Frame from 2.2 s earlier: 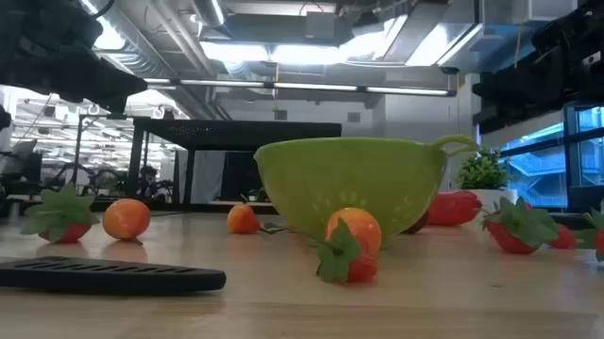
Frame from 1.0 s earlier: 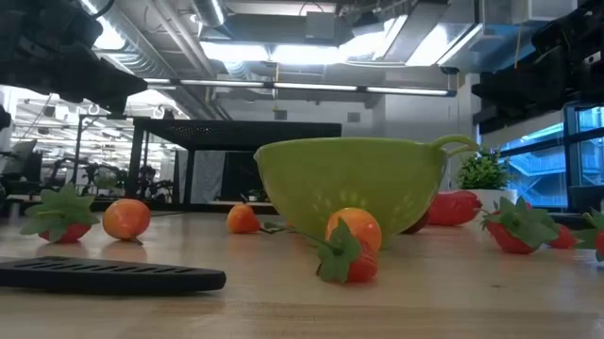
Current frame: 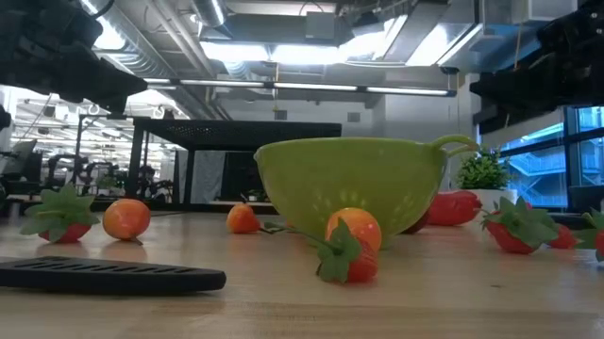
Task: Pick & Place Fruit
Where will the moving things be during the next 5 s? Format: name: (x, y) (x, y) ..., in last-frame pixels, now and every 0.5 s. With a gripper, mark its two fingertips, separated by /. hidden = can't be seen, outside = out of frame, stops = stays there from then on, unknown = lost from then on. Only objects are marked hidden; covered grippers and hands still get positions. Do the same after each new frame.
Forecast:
robot's left gripper: (145, 88)/(144, 88) (146, 81)/(146, 80) (151, 71)/(150, 71) (151, 71)/(150, 70) (149, 78)/(149, 77) (148, 80)/(147, 79) (146, 87)/(145, 87) stops
robot's right gripper: (477, 85)/(470, 88) (485, 30)/(476, 39) outside outside outside/(438, 4) (431, 4)/(420, 22) (409, 59)/(402, 72) (381, 100)/(375, 109) (363, 137)/(361, 147) (366, 162)/(363, 168) (376, 176)/(374, 181)

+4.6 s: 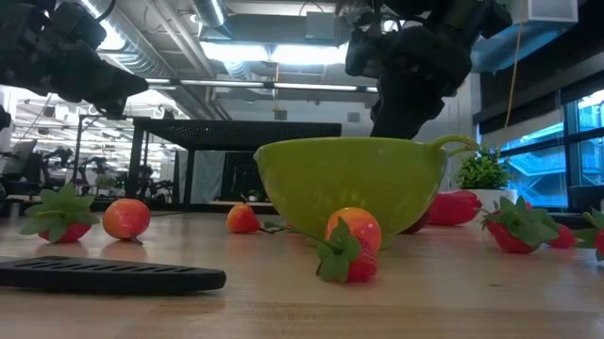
green colander: (353, 188) (353, 188) (376, 188) (386, 176) (338, 108) (290, 46) (298, 47) (309, 50) (314, 47) (302, 75) (303, 84)
robot's right gripper: (366, 162)/(363, 168) (380, 179)/(379, 183) (384, 182)/(384, 183) (377, 178)/(377, 178) (328, 111)/(328, 112) (301, 69)/(301, 70) (310, 67)/(311, 68) (330, 65)/(330, 66) (334, 65)/(335, 65) (323, 91)/(324, 91) (319, 104)/(319, 104)

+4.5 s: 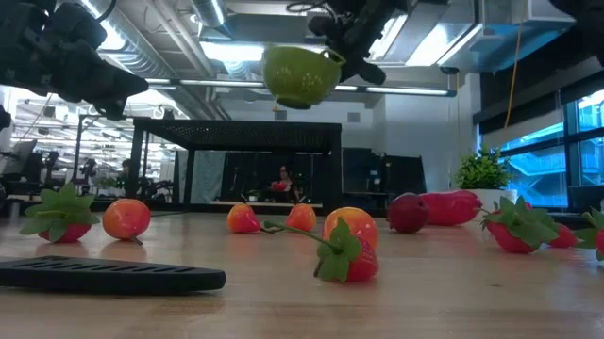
green colander: (302, 75) (303, 84) (303, 94) (304, 103) stops
robot's left gripper: (146, 88)/(145, 87) (146, 88)/(145, 87) (145, 88)/(145, 87) (146, 88)/(145, 87) (145, 88)/(145, 87) (146, 88)/(145, 87) (143, 86)/(142, 85) (142, 84)/(141, 83) (143, 84)/(140, 81) (149, 91)/(137, 75) (154, 65)/(140, 43)
robot's right gripper: (323, 91)/(324, 91) (319, 104)/(319, 104) (321, 106)/(322, 106) (328, 110)/(328, 110) (325, 108)/(327, 109) (320, 107)/(328, 110) (319, 106)/(332, 112) (323, 73)/(335, 82) (344, 62)/(352, 68) (348, 52)/(352, 56) (347, 45)/(349, 47)

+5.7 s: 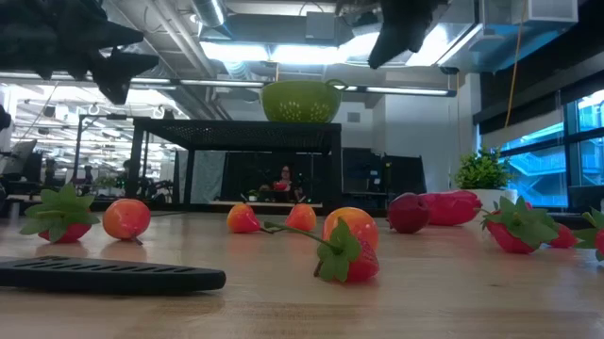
red strawberry with green leaves: (61, 218) (61, 218) (61, 218) (61, 218) (61, 218) (61, 218) (61, 218) (61, 218) (57, 217) (60, 211) (77, 183)
robot's left gripper: (158, 60)/(144, 38) (170, 71)/(156, 51) (166, 63)/(141, 39) (147, 77)/(102, 60) (111, 136)/(51, 129) (97, 195)/(29, 194) (103, 200)/(30, 202) (96, 240)/(19, 249) (85, 240)/(29, 246) (83, 239)/(34, 245) (101, 203)/(54, 205)
robot's right gripper: (372, 66)/(373, 70) (389, 99)/(390, 101) (392, 130)/(394, 131) (397, 141)/(398, 142) (390, 134)/(391, 135) stops

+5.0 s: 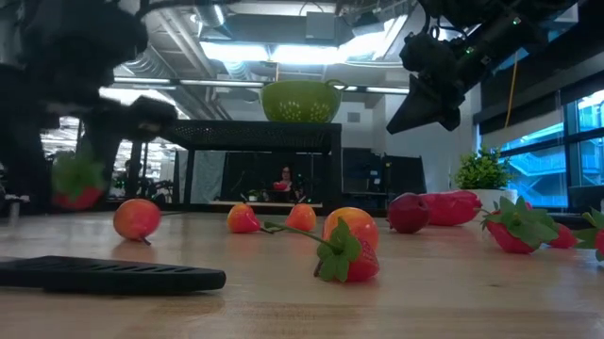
red strawberry with green leaves: (77, 183) (155, 108) (222, 62) (266, 54) (278, 49) (279, 40) (280, 37) (286, 67) (291, 93) (290, 104) (291, 106)
robot's left gripper: (101, 203)/(54, 205) (174, 128)/(146, 127) (239, 74)/(224, 72) (278, 57)/(275, 57) (286, 50)/(288, 51) (288, 36)/(292, 36) (279, 38)/(284, 37) (285, 61)/(291, 58) (289, 101)/(296, 99) (288, 116)/(295, 114) (290, 114)/(296, 112)

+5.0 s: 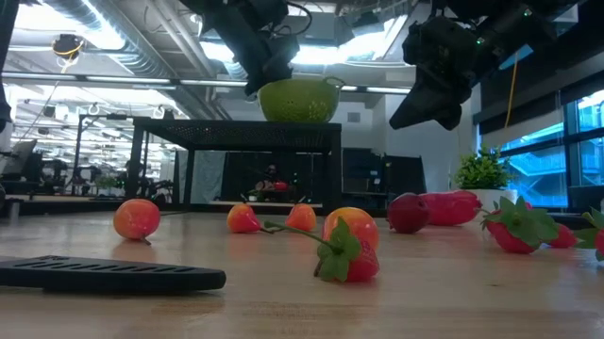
robot's left gripper: (290, 114)/(296, 112) (291, 108)/(296, 106) (290, 109)/(297, 105) (280, 63)/(287, 56) (254, 25)/(255, 12) (247, 35)/(244, 20) (235, 41)/(230, 25) (226, 40)/(220, 22) stops
robot's right gripper: (391, 125)/(392, 127) (392, 125)/(392, 126) (391, 125)/(392, 126) (391, 125)/(392, 127) (395, 122)/(395, 123) (401, 114)/(395, 127) (400, 99)/(391, 117) (427, 80)/(416, 95) (434, 145)/(424, 152) (417, 176)/(415, 180) (397, 203)/(410, 201)

